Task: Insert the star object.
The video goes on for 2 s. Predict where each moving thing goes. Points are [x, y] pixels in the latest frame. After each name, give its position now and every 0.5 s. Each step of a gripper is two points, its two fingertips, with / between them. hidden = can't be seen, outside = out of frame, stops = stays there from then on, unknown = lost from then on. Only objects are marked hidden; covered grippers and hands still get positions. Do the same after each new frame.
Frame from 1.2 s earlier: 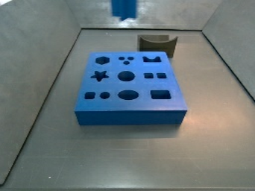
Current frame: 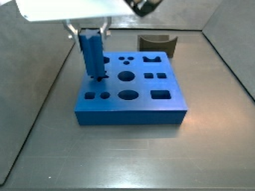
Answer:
blue star peg: [92, 54] [94, 57] [95, 62] [96, 68] [96, 72]
robot gripper: [81, 51]/[104, 49] [83, 54]/[106, 51] [84, 60]/[106, 57] [85, 67]/[107, 64] [85, 71]/[107, 68]

